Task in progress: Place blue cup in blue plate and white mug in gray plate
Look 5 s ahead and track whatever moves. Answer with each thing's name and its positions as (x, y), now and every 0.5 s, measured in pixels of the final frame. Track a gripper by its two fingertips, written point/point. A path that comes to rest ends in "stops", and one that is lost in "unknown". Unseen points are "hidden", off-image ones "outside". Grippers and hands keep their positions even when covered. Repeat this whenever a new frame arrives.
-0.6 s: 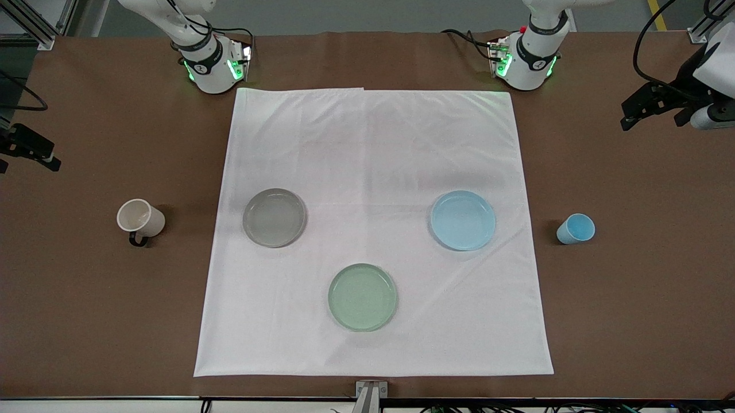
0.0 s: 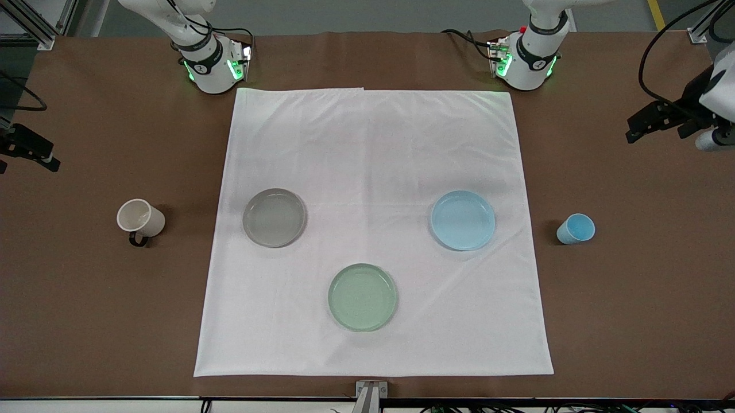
blue cup: (575, 229) (575, 229) (575, 230) (575, 231) (567, 232) (528, 227) (490, 221) (467, 219) stops
white mug with black handle: (140, 219) (140, 219) (140, 219) (140, 219) (140, 219) (140, 219) (140, 219) (140, 219) (140, 219) (140, 214) (152, 205)
robot's left gripper: (630, 140)/(677, 135) (610, 200)/(650, 195) (590, 226)/(621, 221) (582, 230)/(596, 228) (584, 234)/(585, 234) (529, 227)/(530, 227) (482, 217)/(483, 217) (474, 225)/(489, 219) (541, 239)/(574, 224) (602, 208)/(644, 195) (624, 147)/(674, 142)
robot's right gripper: (7, 170)/(57, 168) (12, 173)/(61, 171) (36, 192)/(80, 190) (77, 243)/(114, 241) (94, 252)/(128, 249) (113, 249)/(142, 246) (120, 248)/(143, 244) (124, 247)/(143, 244) (129, 246)/(141, 244) (136, 240)/(142, 239) (142, 234)/(150, 233)

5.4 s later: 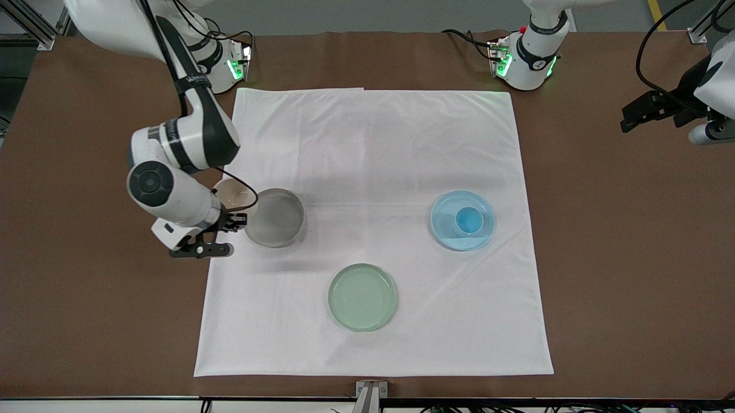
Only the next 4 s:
white mug with black handle: (233, 197) (263, 211) (265, 211) (268, 211) stops
robot's left gripper: (624, 129)/(673, 124) (612, 117)/(660, 114) (614, 125)/(662, 122) (612, 133)/(659, 130) stops
robot's right gripper: (227, 229)/(234, 228) (255, 240)/(261, 240) (263, 238)/(269, 238) (263, 237)/(272, 237) (231, 214)/(264, 214) (128, 161)/(167, 163) (75, 164)/(115, 164) (30, 167)/(76, 166) (11, 166)/(60, 166)

